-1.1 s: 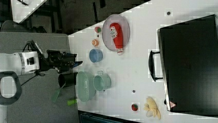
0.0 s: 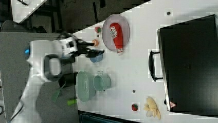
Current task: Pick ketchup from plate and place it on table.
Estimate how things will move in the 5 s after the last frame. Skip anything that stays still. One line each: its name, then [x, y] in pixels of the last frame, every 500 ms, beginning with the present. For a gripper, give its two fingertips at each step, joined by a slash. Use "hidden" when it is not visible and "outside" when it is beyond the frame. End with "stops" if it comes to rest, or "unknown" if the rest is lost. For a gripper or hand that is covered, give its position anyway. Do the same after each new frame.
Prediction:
red ketchup bottle: [117, 37] [117, 37] [117, 37] [117, 36] [117, 36] [117, 35] [110, 36] [93, 41] [107, 56] [127, 70] [132, 72]
black robot gripper: [104, 51]/[95, 44] [111, 47]/[102, 42] [117, 43]/[109, 39] [124, 40]/[116, 37] [123, 38]/[116, 36] [122, 37]/[116, 35] [115, 38]/[110, 37] [98, 44]/[94, 43] [111, 60]/[107, 58] [131, 73]/[126, 70] [131, 72]/[123, 67]

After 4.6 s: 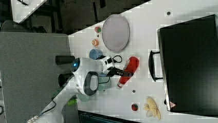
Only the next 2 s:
red ketchup bottle: [129, 71] [132, 72] [134, 72] stops
black robot gripper: [133, 75]/[128, 71] [130, 72]/[122, 67] [124, 71]/[114, 64] [104, 73]/[97, 68] [85, 76]/[80, 72]

